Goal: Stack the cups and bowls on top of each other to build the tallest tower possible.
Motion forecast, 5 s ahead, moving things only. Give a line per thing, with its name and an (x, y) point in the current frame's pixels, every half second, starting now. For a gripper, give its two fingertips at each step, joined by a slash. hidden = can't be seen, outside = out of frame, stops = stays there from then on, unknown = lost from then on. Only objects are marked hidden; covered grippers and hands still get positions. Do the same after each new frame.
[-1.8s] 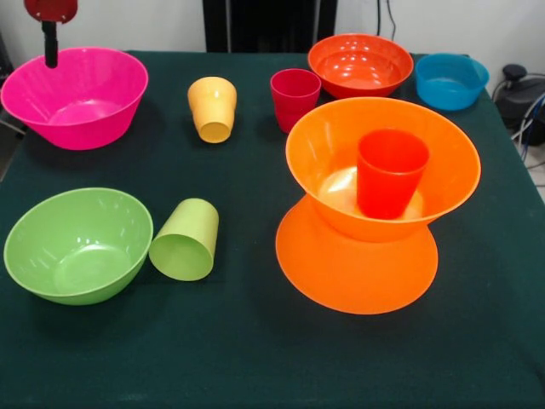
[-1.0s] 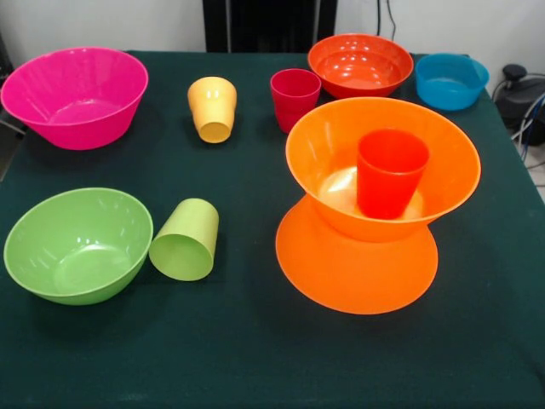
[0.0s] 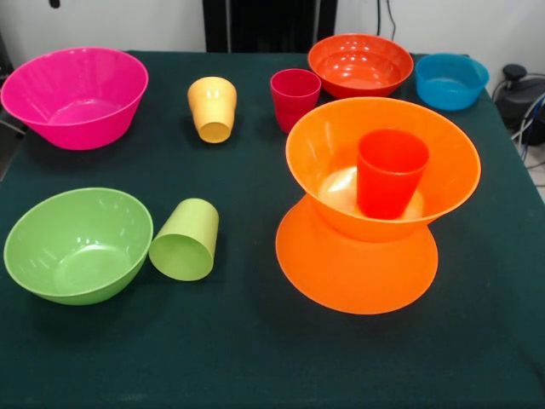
pink bowl: (75, 98) (75, 98) (75, 98) (75, 98) (75, 98) (75, 98) (71, 103) (71, 104) (72, 107) (72, 109) (68, 115)
gripper: (52, 3)/outside (74, 10)/outside (86, 33)/(78, 18) (115, 56)/(105, 41) (133, 63)/(121, 48) (132, 69)/(121, 54) (125, 77)/(114, 62) (131, 81)/(120, 67) (135, 86)/(124, 72) (136, 88)/(125, 74) (119, 72)/(108, 58)

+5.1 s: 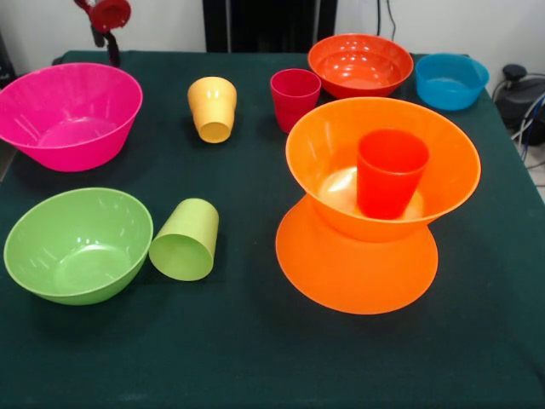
gripper: (113, 64)/(102, 49) (98, 40)/(86, 24) (108, 48)/(95, 33) (129, 60)/(110, 48) (142, 69)/(119, 61) (143, 88)/(119, 81) (139, 107)/(114, 100) (118, 132)/(88, 125) (102, 128)/(71, 120) (99, 125)/(67, 116) (99, 119)/(68, 110)

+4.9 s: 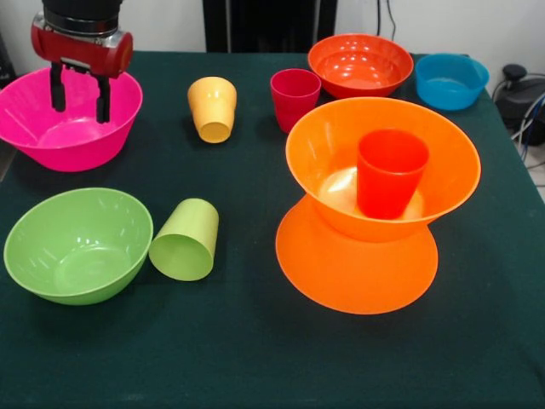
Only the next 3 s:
gripper: (100, 120)/(68, 112) (96, 116)/(66, 107) (107, 118)/(79, 110) (112, 108)/(87, 99) (129, 108)/(103, 101) (134, 110)/(108, 104) (152, 118)/(126, 112)

